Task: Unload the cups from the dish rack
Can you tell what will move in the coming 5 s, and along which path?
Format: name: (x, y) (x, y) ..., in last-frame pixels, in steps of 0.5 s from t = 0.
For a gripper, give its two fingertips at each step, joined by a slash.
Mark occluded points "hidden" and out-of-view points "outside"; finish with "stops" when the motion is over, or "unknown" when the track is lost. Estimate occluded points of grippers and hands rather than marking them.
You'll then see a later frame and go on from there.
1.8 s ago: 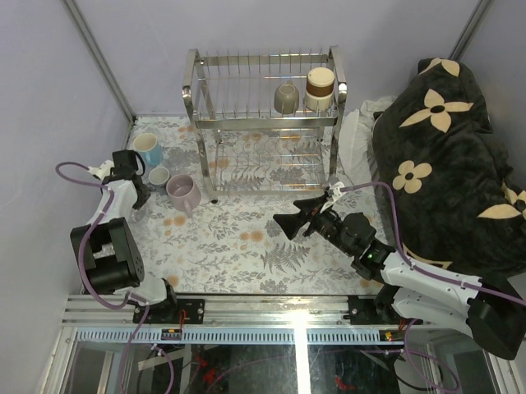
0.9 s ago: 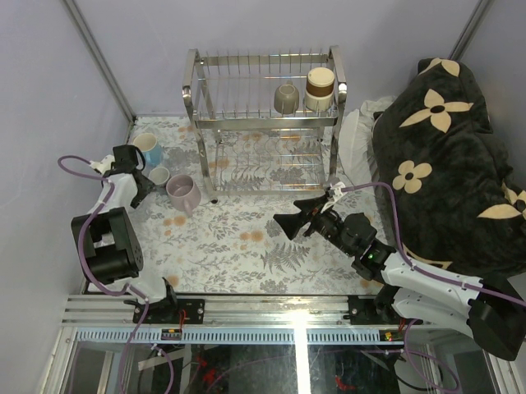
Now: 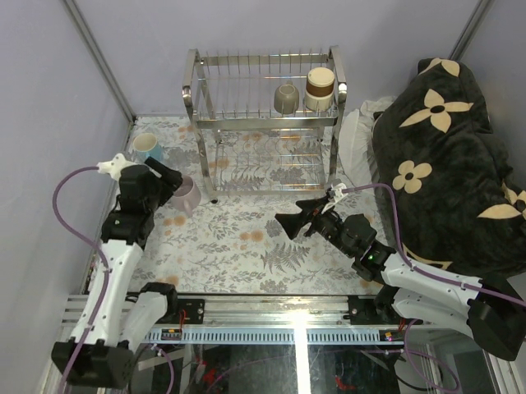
robot's left gripper: (164, 187)/(177, 172) (210, 208)/(227, 200) (215, 213)/(232, 207) (216, 214)/(233, 208) (218, 214)/(235, 208) (219, 215)/(236, 209) stops
robot's right gripper: (277, 214)/(296, 202) (277, 201)/(299, 189) (267, 128)/(298, 116) (274, 93)/(311, 84) (302, 75)/(339, 72) (307, 77)/(339, 77) (302, 78)/(333, 78) (299, 77)/(333, 77) (301, 85)/(333, 84) (300, 86)/(331, 85) (306, 81)/(332, 82)

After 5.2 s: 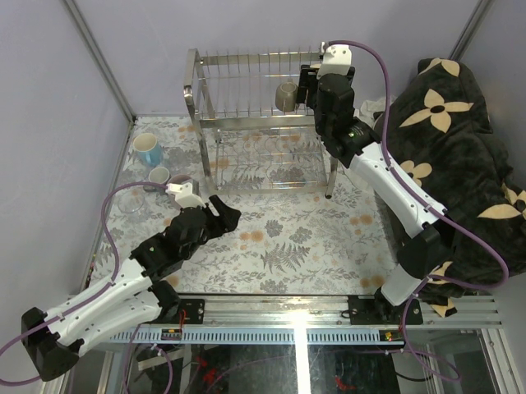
cream cup with brown band: (318, 85) (318, 85) (315, 86) (312, 80) (309, 74) (313, 86) (317, 110) (316, 143) (314, 169) (309, 177) (308, 181)
robot's left gripper: (222, 217)/(239, 211) (222, 217)/(239, 212) (222, 217)/(239, 212) (222, 217)/(239, 212) (221, 217)/(239, 211) (221, 217)/(239, 211) (225, 216)/(242, 211) (248, 214)/(256, 215) (270, 200)/(271, 204) (292, 194)/(294, 200) (299, 189)/(302, 195)
robot's right gripper: (306, 81)/(332, 82) (304, 82)/(330, 82) (300, 85)/(325, 83) (299, 82)/(324, 78) (298, 75)/(324, 70) (311, 66)/(339, 61) (314, 112)/(333, 106) (319, 155)/(329, 149) (321, 169)/(327, 163) (315, 178)/(320, 172) (314, 183)/(319, 176)

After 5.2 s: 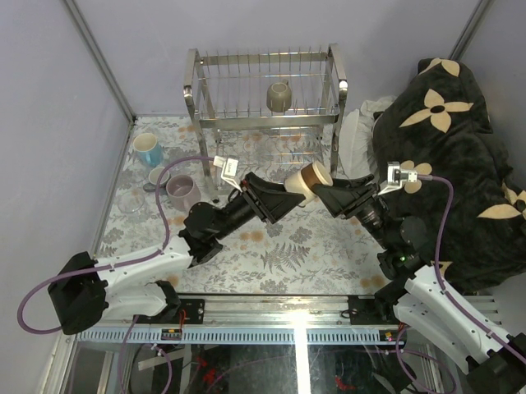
cream cup with brown band: (308, 182) (302, 180) (297, 178) (261, 185) (198, 206) hidden hidden (157, 208) (156, 214) stops
robot's left gripper: (300, 186)/(303, 191) (303, 187)/(303, 187) (297, 185)/(298, 185) (265, 181)/(265, 181) (205, 208)/(206, 207) (195, 211)/(195, 211) (174, 204)/(174, 204) (163, 199)/(163, 199) (163, 207)/(164, 207) (162, 207)/(166, 203) (151, 196)/(162, 183)
robot's right gripper: (314, 184)/(319, 178) (313, 186)/(318, 179) (315, 193)/(319, 185) (320, 199)/(331, 189) (319, 207)/(334, 198) (319, 211)/(334, 202) (319, 211)/(334, 203) stops

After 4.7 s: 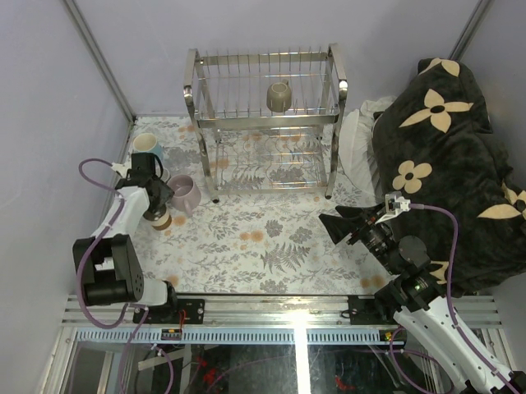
robot's left gripper: (159, 204)/(166, 196) (154, 196)/(165, 182) (175, 199)/(188, 186) (192, 198)/(206, 188) (193, 197)/(208, 189) (194, 198)/(209, 189) (194, 198)/(209, 189) (195, 198)/(210, 190) (195, 198)/(210, 190) (195, 199)/(210, 190) (191, 196)/(207, 188)
robot's right gripper: (320, 214)/(336, 206) (315, 213)/(332, 206) (297, 145)/(318, 136) (270, 86)/(296, 80) (264, 93)/(291, 87) (264, 94)/(290, 87) (263, 94)/(289, 84) (262, 94)/(289, 84) (262, 95)/(289, 84) (264, 96)/(292, 85) (271, 96)/(299, 85)

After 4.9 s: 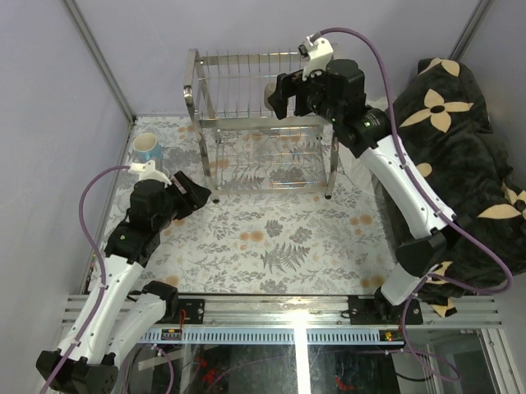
robot's left gripper: (193, 198)/(209, 190) (183, 192)/(200, 184) (185, 193)/(202, 185) (189, 186)/(207, 179) (194, 175)/(211, 167) (188, 150)/(206, 140) (187, 152)/(206, 142) (182, 155)/(200, 145) (182, 159)/(201, 149) stops
robot's right gripper: (269, 99)/(297, 88) (277, 86)/(307, 73) (270, 98)/(298, 86) (278, 100)/(307, 88) (278, 101)/(307, 91) (284, 80)/(316, 71) (269, 68)/(300, 56) (255, 76)/(283, 63) (253, 83)/(278, 71) (253, 85)/(278, 73) (257, 81)/(282, 67)

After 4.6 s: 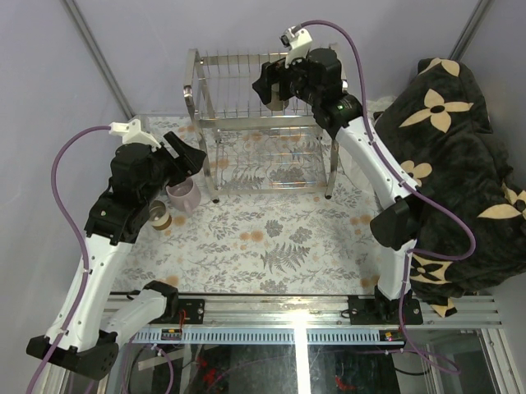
grey-green mug: (276, 96) (277, 96) (279, 95) (282, 94) (289, 90) (295, 87) (296, 86) (296, 86) (297, 87) (297, 85) (295, 78)
robot's left gripper: (183, 161)/(202, 151) (184, 163)/(203, 153) (185, 163)/(204, 153) (186, 163)/(205, 153) (187, 164)/(206, 154) (188, 164)/(206, 154) (189, 165)/(208, 155) stops
robot's right gripper: (254, 85)/(279, 73) (258, 83)/(283, 69) (263, 87)/(286, 72) (270, 87)/(292, 72) (280, 83)/(305, 70) (282, 81)/(308, 68) (279, 84)/(302, 71) (278, 88)/(301, 76) (281, 91)/(299, 81) (280, 89)/(298, 80) (279, 80)/(298, 72)

